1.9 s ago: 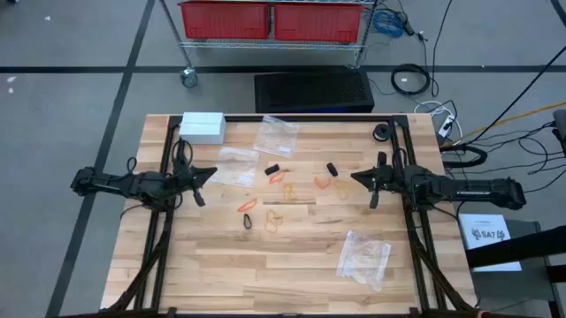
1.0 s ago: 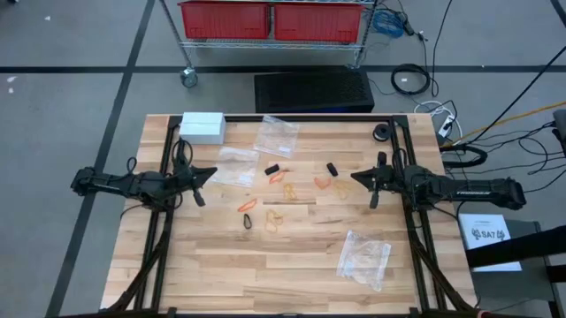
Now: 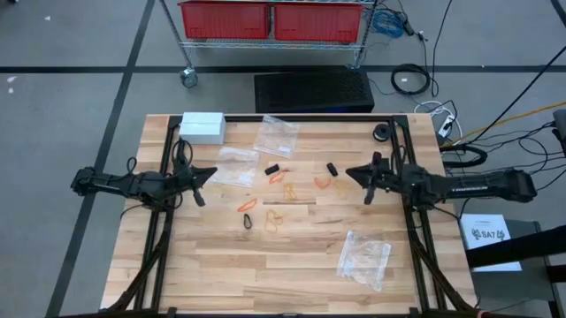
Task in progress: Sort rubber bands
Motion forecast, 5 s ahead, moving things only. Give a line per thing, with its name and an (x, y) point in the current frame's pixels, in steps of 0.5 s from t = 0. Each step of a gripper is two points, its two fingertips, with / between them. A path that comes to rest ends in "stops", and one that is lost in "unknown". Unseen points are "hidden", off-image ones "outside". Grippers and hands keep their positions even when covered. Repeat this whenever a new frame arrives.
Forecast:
clear plastic zip bag: (277, 136) (277, 136) (277, 136) (277, 136) (277, 137) (278, 146) (279, 165) (272, 181) (272, 186) stops
robot's left gripper: (218, 170)/(218, 170) (218, 170)/(218, 170) (218, 170)/(218, 170) (218, 170)/(218, 170) (218, 169)/(218, 170) (219, 172)/(219, 172) (218, 172)/(218, 173) (234, 172)/(236, 183) (255, 172)/(256, 183) (255, 175)/(256, 184) (255, 182)/(255, 182)
robot's right gripper: (345, 171)/(345, 170) (321, 163)/(323, 160) (292, 156)/(296, 149) (284, 159)/(287, 151) (283, 156)/(284, 154) (292, 157)/(292, 157) (290, 158)/(290, 158) (288, 176)/(288, 176) stops

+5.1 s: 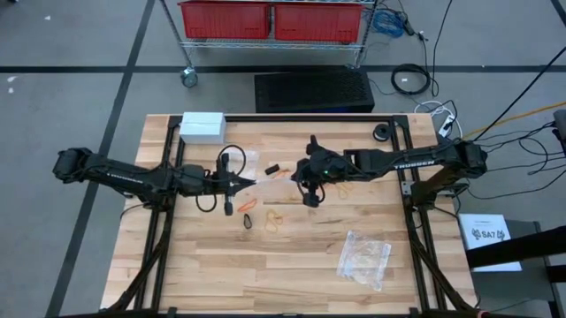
robot's right gripper: (291, 179)/(292, 177) (274, 185)/(274, 177) (267, 182)/(266, 175) (263, 180)/(263, 174) (262, 178)/(262, 177) (276, 178)/(276, 177) (297, 180)/(298, 179) (306, 179)/(307, 176) (285, 171)/(285, 169) (281, 171)/(281, 171) (280, 172)/(280, 172)

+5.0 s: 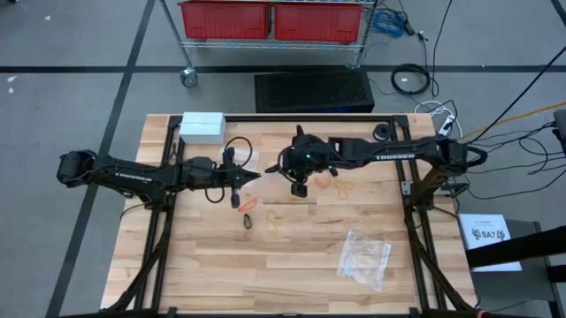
robot's right gripper: (280, 172)/(280, 172) (279, 177)/(279, 177) (278, 178)/(278, 178) (271, 183)/(271, 183) (270, 179)/(270, 179) (267, 184)/(268, 174) (276, 182)/(277, 171) (299, 178)/(299, 167) (317, 187)/(319, 177) (320, 188)/(323, 180) (314, 189)/(314, 189)

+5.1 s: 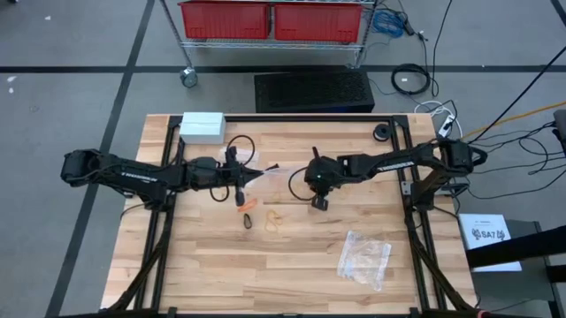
red rubber band: hidden (285, 162) hidden hidden hidden hidden hidden (279, 167) (278, 167) (279, 182) (277, 179)
robot's right gripper: (310, 189)/(310, 189) (283, 167)/(283, 167) (280, 173)/(280, 173) (281, 173)/(281, 173) (278, 179)/(278, 170) (276, 165)/(276, 164) (287, 157)/(289, 153) (284, 163)/(287, 161) (282, 169)/(283, 168) (280, 161)/(280, 160) (279, 164)/(279, 164)

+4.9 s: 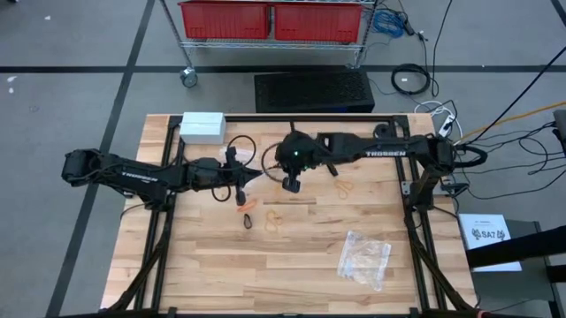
clear plastic zip bag: (280, 176) (280, 176) (280, 176) (280, 175) (276, 163) (269, 154) (262, 152) (261, 152) (264, 160) (266, 168) (267, 171)
red rubber band: (277, 179) (277, 179) (277, 179) (277, 178) (276, 168) (273, 162) (269, 162) (268, 162) (269, 169) (270, 175) (271, 178)
red rubber band: (278, 177) (278, 177) (278, 177) (278, 177) (278, 177) (278, 177) (278, 177) hidden hidden (258, 162) (259, 163)
robot's left gripper: (262, 172)/(262, 172) (262, 172)/(262, 172) (262, 172)/(262, 172) (263, 174)/(263, 174) (261, 163)/(261, 163) (246, 150)/(246, 150) (243, 150)/(243, 150) (243, 151)/(243, 151) (244, 154)/(244, 154) (249, 162)/(249, 162) (249, 164)/(249, 164)
robot's right gripper: (278, 166)/(279, 165) (282, 169)/(282, 169) (281, 171)/(281, 171) (281, 172)/(283, 166) (288, 167)/(289, 161) (293, 178)/(293, 178) (274, 184)/(275, 177) (273, 183)/(273, 177) (271, 176)/(271, 176) (261, 159)/(261, 159) (264, 160)/(264, 160)

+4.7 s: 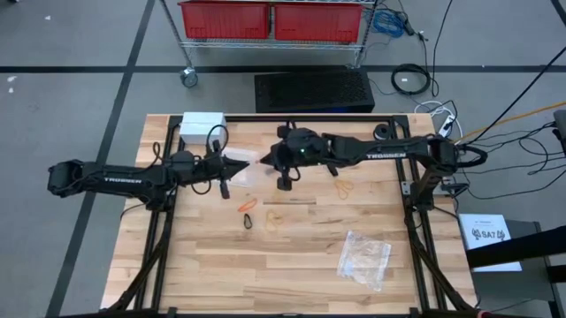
clear plastic zip bag: (267, 170) (267, 171) (266, 172) (266, 172) (269, 177) (272, 168) (262, 157) (260, 157) (260, 159) (260, 162) (260, 168)
red rubber band: (271, 178) (271, 178) (271, 179) (271, 179) (273, 185) (274, 179) (264, 165) (263, 164) (262, 167) (262, 170) (259, 178)
red rubber band: (258, 162) (260, 163) (262, 165) (264, 167) (266, 171) (269, 179) (261, 165) (259, 163) (259, 167) (258, 170) (256, 178)
red rubber band: (248, 205) (248, 205) (248, 205) (248, 205) (248, 205) (248, 205) (248, 205) (248, 205) (253, 192) (260, 176) (254, 162)
robot's left gripper: (249, 163)/(249, 163) (249, 165)/(249, 165) (249, 165)/(249, 165) (250, 165)/(250, 165) (254, 169)/(254, 169) (255, 159)/(255, 159) (241, 153)/(241, 153) (239, 154)/(239, 154) (239, 154)/(239, 154) (240, 157)/(240, 157) (242, 162)/(242, 162)
robot's right gripper: (261, 161)/(261, 161) (266, 156)/(266, 156) (267, 155)/(267, 155) (269, 166)/(269, 166) (267, 171)/(267, 166) (272, 174)/(271, 165) (259, 207)/(257, 198) (253, 207)/(251, 197) (258, 204)/(258, 204) (264, 181)/(264, 181) (265, 156)/(265, 156)

